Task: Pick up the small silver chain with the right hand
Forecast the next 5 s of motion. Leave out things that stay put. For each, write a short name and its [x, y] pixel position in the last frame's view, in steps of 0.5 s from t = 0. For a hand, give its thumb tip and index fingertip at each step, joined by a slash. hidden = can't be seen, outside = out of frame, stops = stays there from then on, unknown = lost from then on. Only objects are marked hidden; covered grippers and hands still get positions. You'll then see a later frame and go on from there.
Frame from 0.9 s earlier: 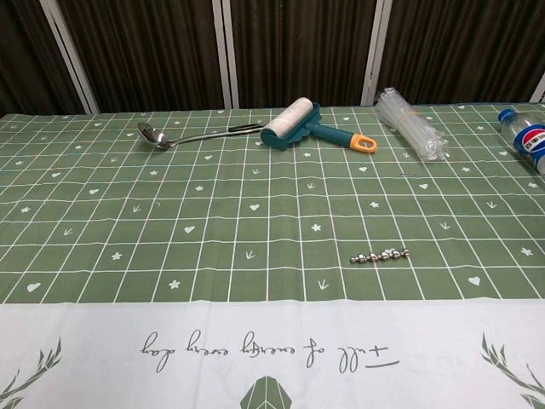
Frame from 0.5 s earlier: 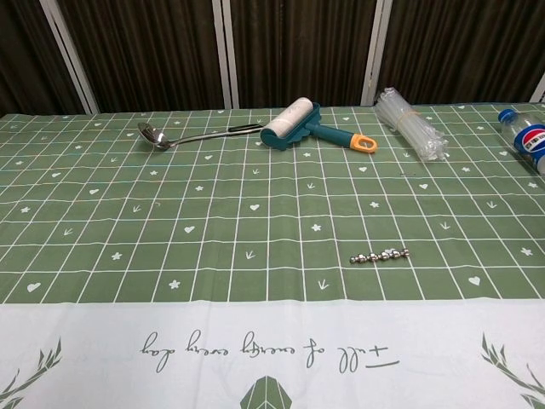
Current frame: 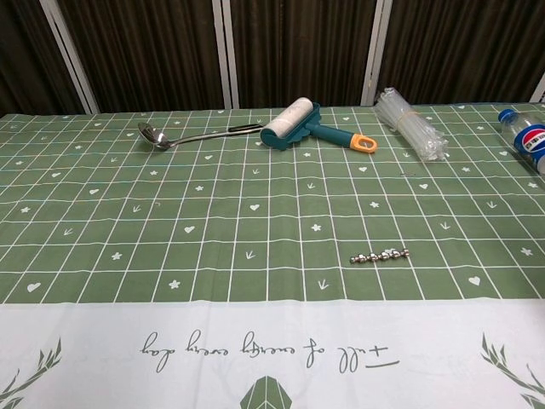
small silver chain: [380, 256] [380, 256] [380, 256] [380, 256] [380, 256] [380, 256] [380, 257] [373, 252] [369, 233] [376, 195] [398, 163]
right robot hand: outside [469, 237]/[445, 168] [415, 247]/[404, 207] [380, 256]/[376, 236] [369, 261]/[366, 246] [361, 263]/[359, 251] [359, 267]/[358, 255] [354, 257]/[353, 248] [357, 231]/[357, 222] [373, 187]/[374, 178] [394, 152]/[396, 144]

